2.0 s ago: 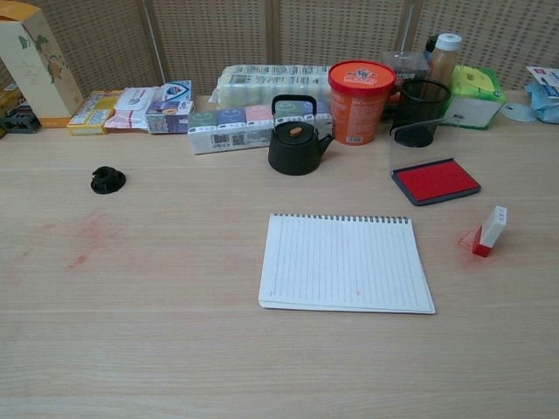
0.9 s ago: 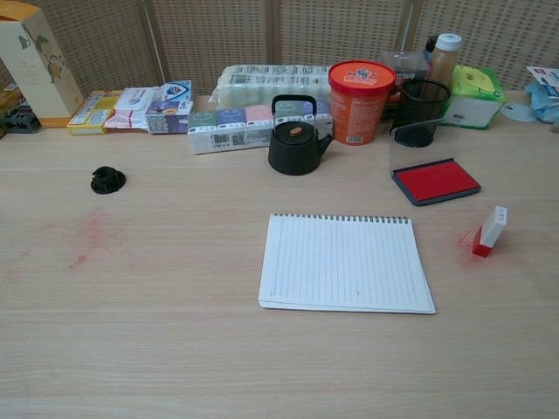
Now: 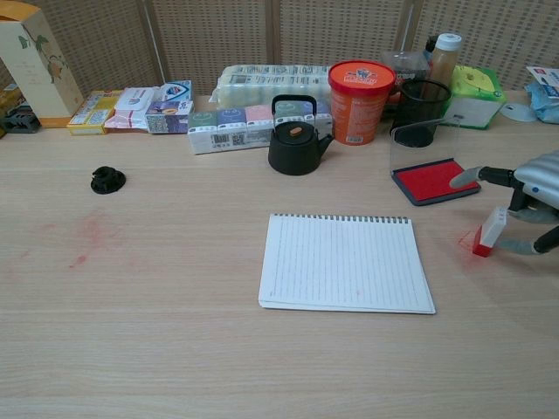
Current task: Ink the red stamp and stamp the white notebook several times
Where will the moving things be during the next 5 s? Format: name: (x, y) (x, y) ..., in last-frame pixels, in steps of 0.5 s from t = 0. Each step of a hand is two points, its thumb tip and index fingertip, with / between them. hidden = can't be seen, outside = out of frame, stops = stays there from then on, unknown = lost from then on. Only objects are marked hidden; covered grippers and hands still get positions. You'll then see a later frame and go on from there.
red and white stamp: (490, 231) (487, 228) (485, 225) (484, 224) (485, 224) (485, 224) (477, 219) (473, 216) stops
silver robot hand: (497, 244)/(452, 184) (482, 230)/(444, 177) (470, 226)/(434, 172) (483, 230)/(443, 175) (511, 237)/(466, 184) (499, 239)/(455, 191) (479, 228)/(444, 179) (483, 220)/(452, 171) (507, 231)/(472, 192) (524, 235)/(486, 197) (531, 237)/(494, 199)

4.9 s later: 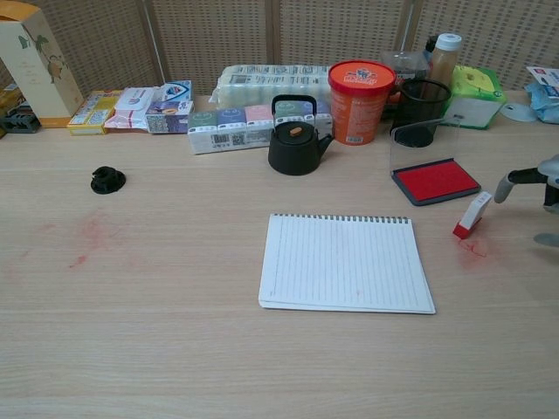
silver robot hand: (535, 238)/(498, 201) (515, 230)/(477, 194) (504, 222)/(466, 187) (496, 230)/(456, 197) (509, 239)/(468, 203) (532, 237)/(492, 201) (524, 224)/(487, 188) (503, 222)/(475, 193) (489, 219)/(468, 202) (483, 218)/(466, 207) (478, 218)/(464, 210)

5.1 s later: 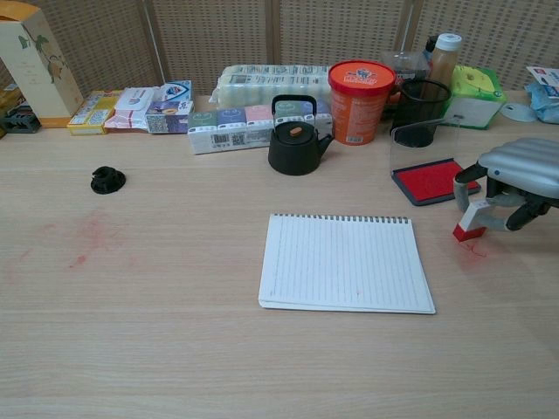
red and white stamp: (473, 220) (472, 221) (458, 196) (433, 152) (429, 159) (432, 167) (432, 153) (425, 153) (415, 167) (376, 187) (323, 199)
silver robot hand: (477, 218)/(464, 210) (473, 221)/(461, 214) (460, 194)/(448, 187) (436, 149)/(424, 144) (430, 157)/(418, 152) (432, 168)/(423, 164) (433, 152)/(422, 148) (428, 150)/(417, 145) (418, 167)/(407, 161) (378, 186)/(369, 180) (324, 199)/(315, 191)

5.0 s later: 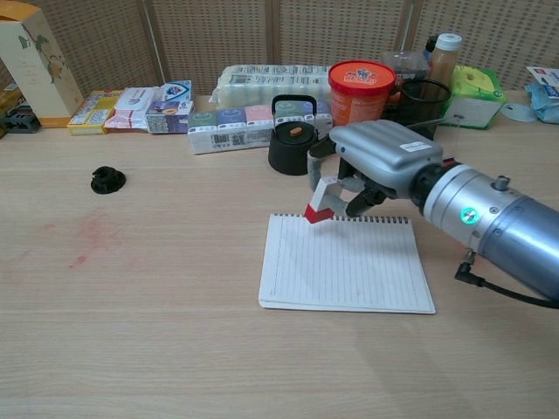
red and white stamp: (323, 199) (303, 214) (301, 225) (299, 227) (301, 225) (311, 194) (339, 209) (344, 218) (346, 229) (346, 230) (350, 223)
silver robot hand: (324, 199)/(315, 191) (304, 212)/(293, 204) (301, 224)/(291, 216) (298, 228)/(288, 220) (300, 225)/(290, 217) (312, 195)/(301, 187) (339, 209)/(329, 201) (345, 218)/(335, 211) (346, 229)/(335, 222) (347, 232)/(336, 224) (351, 224)/(340, 216)

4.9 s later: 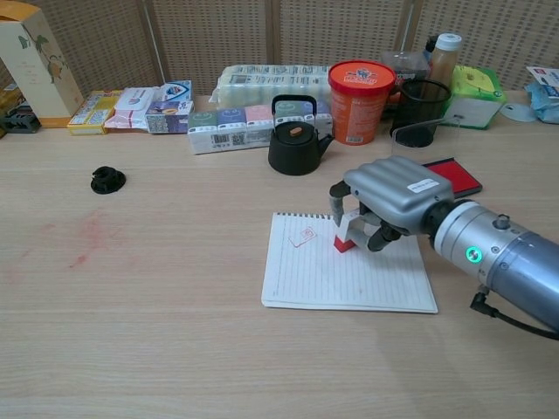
red and white stamp: (348, 230) (356, 171) (380, 186) (389, 217) (390, 231) (390, 232) (390, 232) (393, 187) (419, 139) (469, 166) (509, 199)
silver robot hand: (349, 232)/(339, 224) (358, 171)/(347, 164) (381, 186)/(370, 178) (390, 218)/(380, 211) (391, 233)/(380, 225) (390, 235)/(380, 227) (391, 236)/(381, 228) (394, 188)/(384, 181) (420, 138)/(409, 130) (470, 165)/(460, 159) (511, 197)/(500, 190)

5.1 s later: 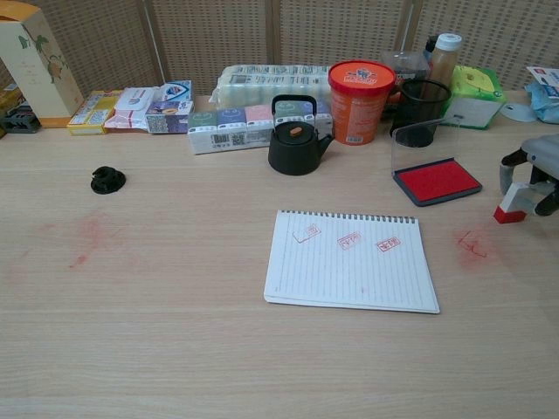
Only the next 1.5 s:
silver robot hand: (516, 202)/(506, 195) (520, 205)/(508, 198) (522, 193)/(507, 188) (522, 189)/(507, 184)

